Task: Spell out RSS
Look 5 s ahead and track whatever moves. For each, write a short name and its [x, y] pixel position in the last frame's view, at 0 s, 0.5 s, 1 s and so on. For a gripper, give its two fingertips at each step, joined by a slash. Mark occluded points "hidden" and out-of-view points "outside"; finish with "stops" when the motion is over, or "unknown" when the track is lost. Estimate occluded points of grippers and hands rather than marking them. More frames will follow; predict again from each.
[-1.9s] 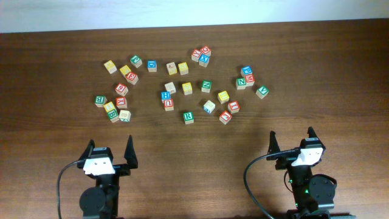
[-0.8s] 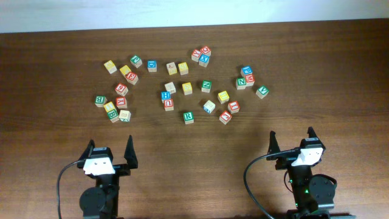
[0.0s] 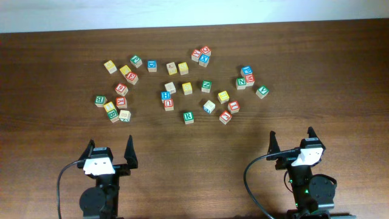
left gripper: [92, 140]/[130, 135] [143, 138]/[171, 163] [115, 126]/[154, 157] [113, 109]/[152, 124] [125, 96]/[151, 106] [145, 99]/[141, 120] [166, 110]/[144, 132] [169, 115]/[142, 137] [128, 116]/[99, 146] [103, 122]/[77, 155] [106, 121]/[79, 156]

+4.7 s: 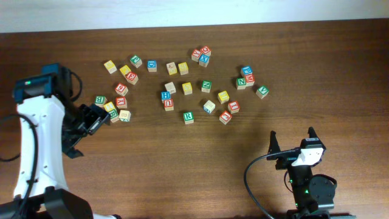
left gripper: [109, 122]/[83, 155] [104, 120]/[76, 156] [98, 118]/[69, 157] [92, 127]/[66, 164] [102, 127]/[77, 162] [126, 120]/[94, 151] [116, 116]/[85, 150] [107, 112]/[76, 148] [110, 111]/[79, 146] [123, 110]/[90, 142] [113, 110]/[82, 144]
right gripper: [272, 131]/[311, 127] [272, 131]/[311, 127] [272, 131]/[311, 127] [272, 131]/[311, 127] [272, 131]/[311, 127] [272, 131]/[310, 127] [271, 131]/[309, 126] [270, 130]/[308, 126] [261, 138]/[292, 129] [247, 150]/[266, 135] [247, 161]/[264, 134]

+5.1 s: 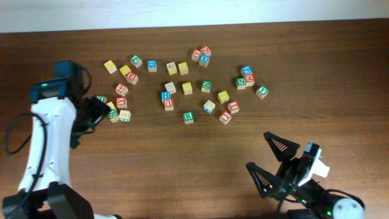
left gripper: [109, 109]/[78, 145] [104, 112]/[76, 148] [101, 113]/[74, 150] stops
right gripper: [248, 164]/[266, 133] [218, 150]/[245, 128] [187, 131]/[223, 116] [167, 109]/[203, 98] [170, 114]/[204, 108] [174, 121]/[202, 116] [178, 120]/[199, 117] [182, 119]/[195, 117] stops

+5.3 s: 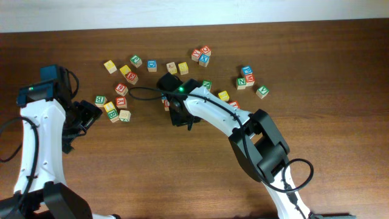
right gripper: [183, 119]/[194, 117] [183, 119]/[194, 117] [184, 119]/[194, 117] [199, 128]/[211, 126] [217, 133]/[230, 131] [212, 135]/[224, 135] [184, 144]/[195, 144] [182, 145]/[193, 145] stops

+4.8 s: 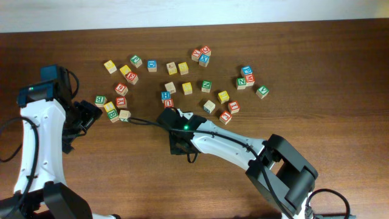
right gripper: [180, 145]/[191, 145] [180, 145]/[191, 145] [180, 145]/[191, 145] [176, 146]/[194, 145] [172, 128]/[197, 123] [181, 82]/[212, 78] [178, 84]/[203, 80] [178, 89]/[198, 86] [180, 90]/[194, 87] stops

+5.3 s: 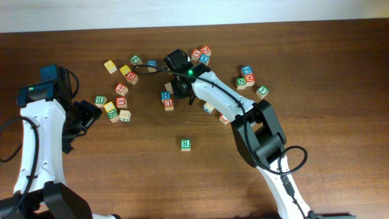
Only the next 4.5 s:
right gripper: [182, 89]/[193, 88] [190, 86]/[201, 84] [207, 94]/[219, 92] [219, 121]/[231, 120] [204, 143]/[216, 143] [200, 146]/[211, 146] [198, 147]/[209, 147] [194, 147]/[205, 147] [193, 147]/[204, 147] [194, 145]/[209, 145]

